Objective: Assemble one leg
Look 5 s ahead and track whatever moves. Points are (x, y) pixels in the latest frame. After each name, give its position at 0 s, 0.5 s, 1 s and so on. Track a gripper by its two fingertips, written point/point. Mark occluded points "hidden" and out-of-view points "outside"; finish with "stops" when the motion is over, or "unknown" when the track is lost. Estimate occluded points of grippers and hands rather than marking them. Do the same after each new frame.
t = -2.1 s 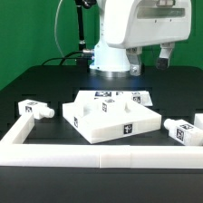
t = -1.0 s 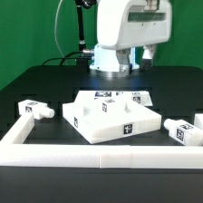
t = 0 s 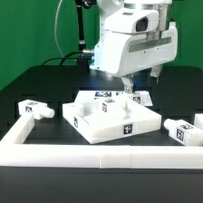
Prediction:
white square tabletop: (111, 118) (111, 118) (111, 118) (112, 118) (110, 122) (103, 126) (109, 129) (115, 131) stops
white table leg: (111, 108) (111, 108) (111, 108) (112, 108) (106, 117) (101, 123) (106, 125) (114, 128) stops
gripper: (132, 92)/(150, 85) (132, 101)/(154, 95) (134, 114)/(155, 108) (141, 113)/(148, 111) (139, 111)/(141, 111) (126, 112)/(127, 111) (131, 114)/(131, 113) (132, 116)/(132, 115) (133, 118)/(136, 108) (156, 101)/(168, 90) (140, 99)/(157, 90)

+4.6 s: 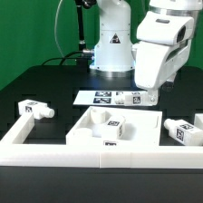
gripper: (156, 102)/(167, 91) (132, 97)/(151, 89) (120, 97)/(140, 89) (101, 101)/(130, 98) (101, 100)/(134, 102) (99, 104)/(133, 108) (92, 108)/(126, 111) (93, 107)/(127, 111) (96, 111)/(130, 114) (97, 127)/(131, 131) (101, 130)/(123, 133)

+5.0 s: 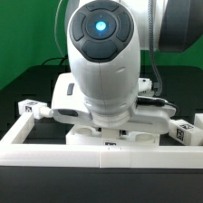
white table leg: (112, 128) (118, 106) (124, 93) (131, 95) (137, 97) (143, 103) (148, 109) (150, 113) (148, 116) (149, 119) (150, 119)
gripper: (101, 130)/(123, 133) (106, 113)/(121, 114) (114, 100)/(129, 101) (124, 93)/(141, 94) (128, 100)/(145, 100) (131, 101)/(149, 102) (141, 111)/(158, 112) (141, 113)/(158, 113) (136, 115)/(153, 116) (139, 121)/(156, 121) (130, 117)/(164, 119)

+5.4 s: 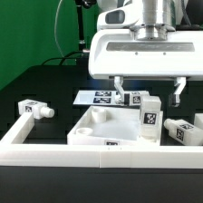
white square tabletop: (116, 131) (116, 131) (116, 131) (116, 131) (118, 132) (121, 133) (123, 133) stops
white table leg: (150, 119) (150, 119) (149, 119) (148, 119) (151, 120) (155, 120) (157, 120) stops
gripper: (129, 105)/(169, 106) (130, 107)/(169, 106) (130, 111)/(163, 111) (139, 112)/(156, 111) (144, 111)/(160, 113) (151, 111)/(163, 115) (147, 109)/(178, 116) (141, 110)/(180, 113) (138, 111)/(174, 108) (145, 111)/(167, 109) (149, 111)/(166, 110)

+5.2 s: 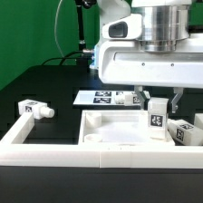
white square tabletop: (124, 132) (130, 132) (130, 132) (130, 132) (130, 132) (129, 132) (132, 132) (134, 133) stops
white table leg: (158, 121) (161, 121) (163, 121) (163, 121) (164, 121) (164, 121) (166, 122) (168, 122) stops
gripper: (150, 110)/(167, 111) (156, 110)/(171, 114) (147, 109)/(181, 115) (145, 111)/(185, 111) (146, 114)/(181, 110) (155, 113)/(171, 111) (156, 112)/(174, 113) (163, 111)/(177, 115) (157, 109)/(188, 116) (154, 112)/(194, 113) (153, 113)/(188, 110)

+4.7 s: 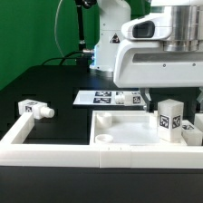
white table leg: (170, 122) (170, 122) (168, 123) (170, 124) (172, 124) (173, 124) (172, 124) (171, 124) (170, 124) (172, 124) (174, 124)
gripper: (154, 112)/(193, 112) (152, 114)/(185, 109) (161, 113)/(177, 112) (160, 112)/(177, 114) (165, 112)/(179, 116) (156, 108)/(192, 114) (152, 111)/(193, 113) (155, 113)/(189, 110) (160, 113)/(182, 111) (163, 112)/(181, 112) (167, 111)/(183, 114)

